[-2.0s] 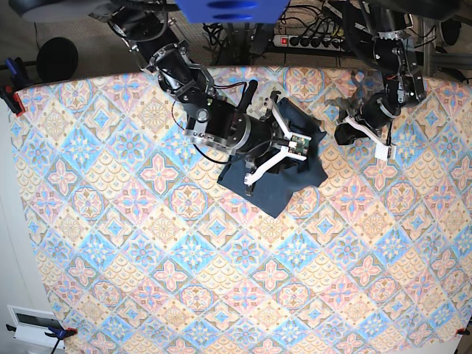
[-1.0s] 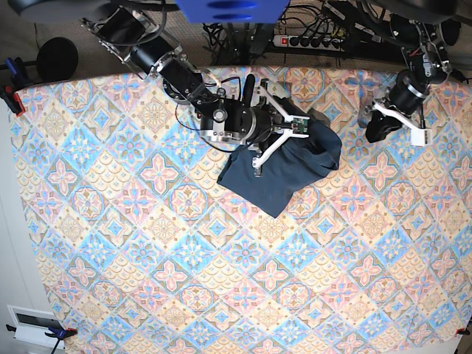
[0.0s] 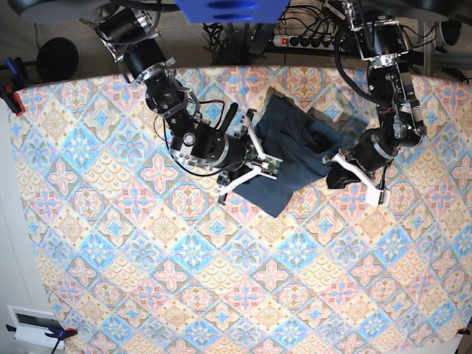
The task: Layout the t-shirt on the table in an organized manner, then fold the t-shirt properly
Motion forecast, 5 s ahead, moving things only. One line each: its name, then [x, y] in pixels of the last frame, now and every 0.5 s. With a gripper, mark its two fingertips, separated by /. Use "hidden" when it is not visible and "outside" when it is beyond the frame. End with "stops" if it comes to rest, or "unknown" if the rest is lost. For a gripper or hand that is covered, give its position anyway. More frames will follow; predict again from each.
dark navy t-shirt: [283, 153] [284, 153] [284, 153] [281, 154] [276, 155] [271, 156] [264, 161] [257, 169] [257, 172] [256, 173] [247, 174]
robot's left gripper: [330, 185]/[330, 185] [361, 160]/[361, 160] [386, 156]/[385, 156] [366, 151]/[365, 151] [325, 130]/[325, 130] [303, 131]/[302, 131] [309, 151]/[308, 151] [291, 206]/[291, 206] [308, 172]/[308, 172] [311, 156]/[311, 155] [288, 188]/[288, 188]
robot's right gripper: [258, 161]/[256, 167] [257, 161]/[254, 167] [287, 133]/[285, 139] [274, 138]/[273, 144] [262, 186]/[261, 187] [269, 202]/[269, 202] [224, 200]/[224, 200] [204, 160]/[204, 160] [185, 190]/[185, 190] [207, 190]/[207, 190] [196, 158]/[196, 158]

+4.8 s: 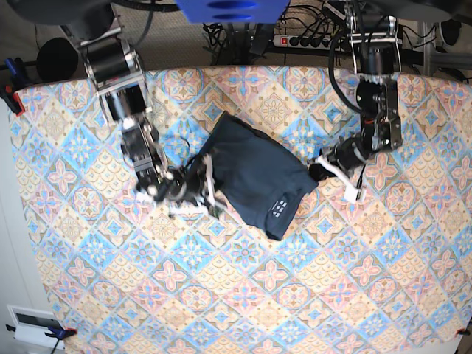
dark navy t-shirt: [254, 175] [236, 173] [226, 172] [227, 172] [210, 175] [165, 183] [144, 190] stops
robot's left gripper: [313, 176]/[312, 176] [259, 200]/[258, 200] [309, 196]/[308, 196] [338, 167]/[338, 167] [339, 167]/[338, 167] [337, 170]/[336, 170] [336, 165]/[335, 165] [335, 166]/[335, 166] [335, 166]/[335, 166] [338, 163]/[337, 163] [367, 131]/[367, 131]
robot's right gripper: [208, 176]/[208, 176] [166, 163]/[166, 163] [233, 150]/[233, 150] [260, 156]/[260, 156] [242, 151]/[242, 151] [192, 163]/[192, 163] [172, 176]/[172, 176] [173, 174]/[173, 174] [174, 149]/[174, 149] [175, 150]/[175, 151] [153, 103]/[152, 103]

